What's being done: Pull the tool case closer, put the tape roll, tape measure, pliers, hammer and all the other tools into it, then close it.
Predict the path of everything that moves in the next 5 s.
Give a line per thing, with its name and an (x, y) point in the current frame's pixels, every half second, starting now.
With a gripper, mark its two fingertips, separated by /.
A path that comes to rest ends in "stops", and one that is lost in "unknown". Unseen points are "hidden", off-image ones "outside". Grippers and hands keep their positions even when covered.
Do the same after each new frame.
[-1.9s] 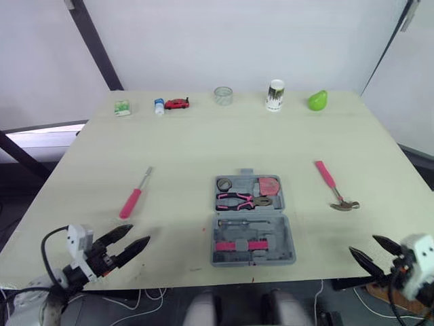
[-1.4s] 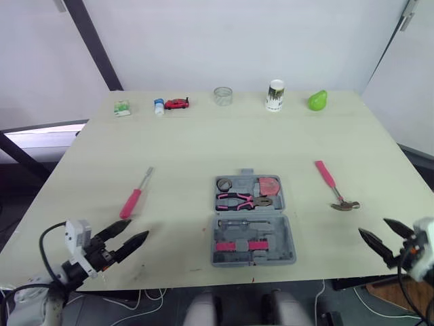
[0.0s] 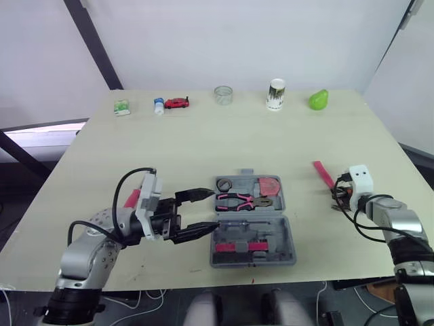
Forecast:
pink-handled hammer: (334, 186) (336, 212) (325, 223) (310, 219) (283, 223) (264, 231) (255, 233) (251, 234) (246, 235) stops
left gripper: (215, 192)/(220, 224) (216, 195)/(220, 226) (215, 198)/(218, 230) (208, 202)/(209, 236) (191, 211)/(191, 243) (183, 215)/(183, 249) (179, 217)/(178, 251) (174, 219)/(174, 252) (170, 220)/(170, 254) (172, 218)/(172, 252) (176, 215)/(175, 249)
right gripper: (333, 192)/(340, 190) (335, 217)/(341, 215) (324, 229)/(330, 226) (310, 225)/(315, 221) (287, 226)/(289, 221) (267, 232)/(268, 227) (257, 235)/(258, 229) (253, 236)/(253, 230) (248, 237)/(248, 231) (246, 236)/(246, 230) (244, 234)/(245, 230)

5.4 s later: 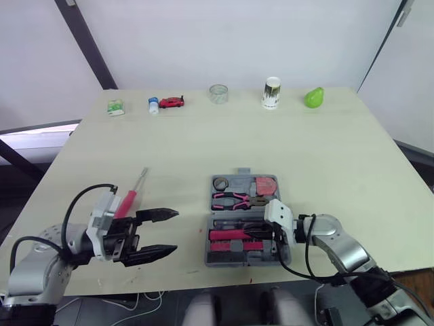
pink-handled screwdriver: (130, 196) (130, 198) (132, 198) (134, 195) (136, 194) (136, 194) (138, 193) (138, 193) (138, 194) (146, 189) (199, 214)
left gripper: (179, 213)/(178, 247) (178, 216)/(177, 250) (175, 211)/(179, 239) (163, 207)/(174, 225) (123, 221)/(142, 230) (97, 216)/(123, 218) (118, 195)/(140, 197) (133, 194)/(149, 194) (134, 196)/(143, 195) (146, 185)/(154, 187) (196, 209)/(200, 218)
right gripper: (243, 232)/(243, 229) (240, 235)/(240, 231) (257, 217)/(258, 214) (292, 204)/(297, 197) (334, 246)/(354, 226) (324, 236)/(341, 210) (288, 220)/(299, 184) (273, 217)/(280, 176) (270, 217)/(277, 177) (271, 218)/(275, 180) (316, 247)/(316, 207)

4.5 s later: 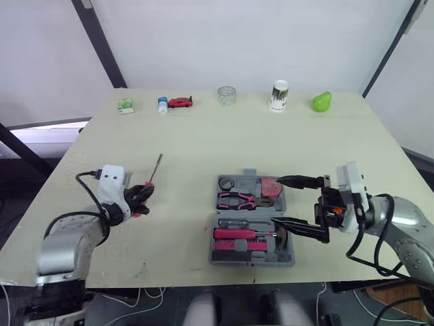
pink-handled hammer: (250, 234) (250, 234) (252, 234) (254, 234) (254, 234) (255, 234) (256, 234) stops
pink-handled screwdriver: (146, 189) (199, 214) (230, 234) (246, 249) (250, 253) (253, 254) (255, 255) (258, 255) stops
left gripper: (146, 185)/(154, 187) (196, 209)/(200, 218) (225, 229)/(227, 239) (239, 245)/(241, 254) (245, 248)/(246, 257) (249, 249)/(250, 258) (252, 250)/(253, 259) (255, 250)/(257, 259) (257, 250)/(260, 260) (253, 254)/(256, 262) (254, 253)/(255, 260)
right gripper: (271, 218)/(275, 180) (316, 247)/(316, 207) (338, 263)/(336, 220) (346, 270)/(342, 225) (345, 270)/(340, 225) (344, 270)/(340, 226) (344, 271)/(340, 227) (344, 272)/(340, 227) (344, 273)/(340, 229) (344, 272)/(340, 228) (340, 268)/(338, 225)

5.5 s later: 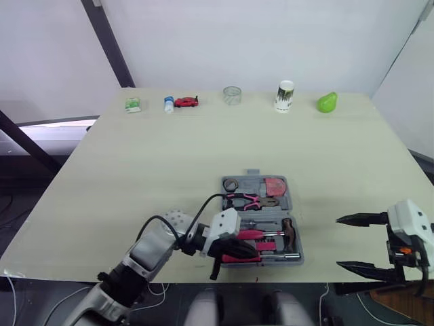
pink-handled hammer: (259, 234) (258, 235) (256, 236) (256, 236) (256, 236) (254, 236) (254, 238) (256, 237) (254, 239) (253, 241) (250, 243)
pink-handled screwdriver: (260, 257) (259, 258) (256, 259) (256, 259) (256, 259) (255, 259) (255, 261) (256, 261) (255, 262) (253, 265) (250, 268)
grey tool case: (258, 221) (258, 222) (256, 223) (256, 223) (256, 223) (254, 223) (255, 223) (256, 223) (254, 225) (253, 227) (250, 229)
black tape roll: (231, 185) (230, 185) (228, 188) (228, 188) (227, 188) (225, 187) (225, 187) (227, 187) (225, 188) (224, 190) (222, 191)
pink and black pliers: (250, 202) (249, 203) (247, 204) (247, 204) (247, 204) (245, 204) (245, 204) (246, 204) (245, 205) (244, 207) (242, 209)
left gripper: (257, 252)/(257, 255) (257, 252)/(257, 256) (253, 253)/(253, 257) (243, 209)/(243, 212) (205, 187)/(212, 190) (145, 223)/(165, 233) (205, 209)/(207, 213) (217, 217)/(218, 220) (220, 218)/(220, 220) (219, 220)/(219, 222) (217, 221)/(217, 223)
right gripper: (336, 263)/(336, 221) (335, 265)/(334, 222) (333, 264)/(332, 222) (309, 223)/(321, 193) (287, 199)/(304, 181) (353, 237)/(374, 222) (310, 204)/(313, 198) (291, 217)/(292, 214) (284, 217)/(285, 215) (283, 219)/(284, 217) (282, 221)/(282, 219)

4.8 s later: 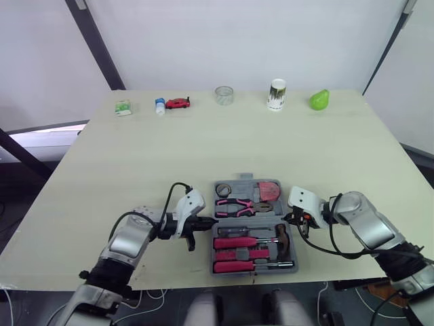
left gripper: (218, 220)/(218, 222) (215, 223)/(215, 225) (215, 224)/(215, 226) (216, 224)/(216, 226) (217, 224)/(217, 226) (218, 225)/(218, 227) (219, 225)/(219, 227) (210, 226)/(212, 229) (186, 226)/(194, 234) (161, 227)/(176, 239) (160, 219)/(177, 236)
right gripper: (282, 219)/(283, 217) (281, 223)/(281, 221) (281, 224)/(281, 222) (281, 225)/(282, 223) (282, 225)/(283, 223) (283, 226)/(284, 224) (284, 227)/(285, 225) (293, 230)/(296, 225) (314, 237)/(321, 225) (335, 244)/(347, 225) (342, 238)/(357, 216)

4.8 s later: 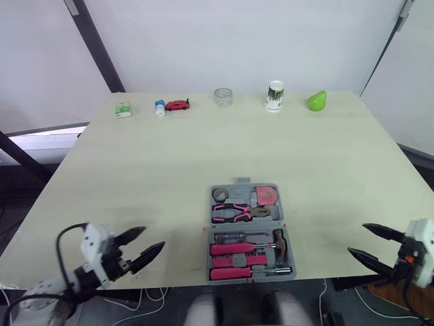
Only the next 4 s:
grey tool case: (249, 234) (249, 234) (250, 234) (250, 234) (249, 233) (245, 234) (246, 239) (247, 247) (249, 254)
black tape roll: (220, 195) (220, 195) (221, 195) (221, 195) (219, 194) (211, 200) hidden hidden hidden
left gripper: (146, 227)/(165, 242) (179, 208)/(194, 226) (217, 226)/(220, 233) (229, 244)/(229, 247) (230, 249)/(230, 252) (228, 249)/(228, 253) (213, 240)/(216, 246) (194, 228)/(202, 238) (176, 217)/(187, 230)
right gripper: (347, 248)/(362, 225) (335, 224)/(350, 203) (298, 213)/(310, 198) (280, 208)/(285, 202) (267, 207)/(268, 203) (264, 198)/(263, 195) (280, 209)/(282, 199) (300, 225)/(305, 207) (320, 241)/(328, 215)

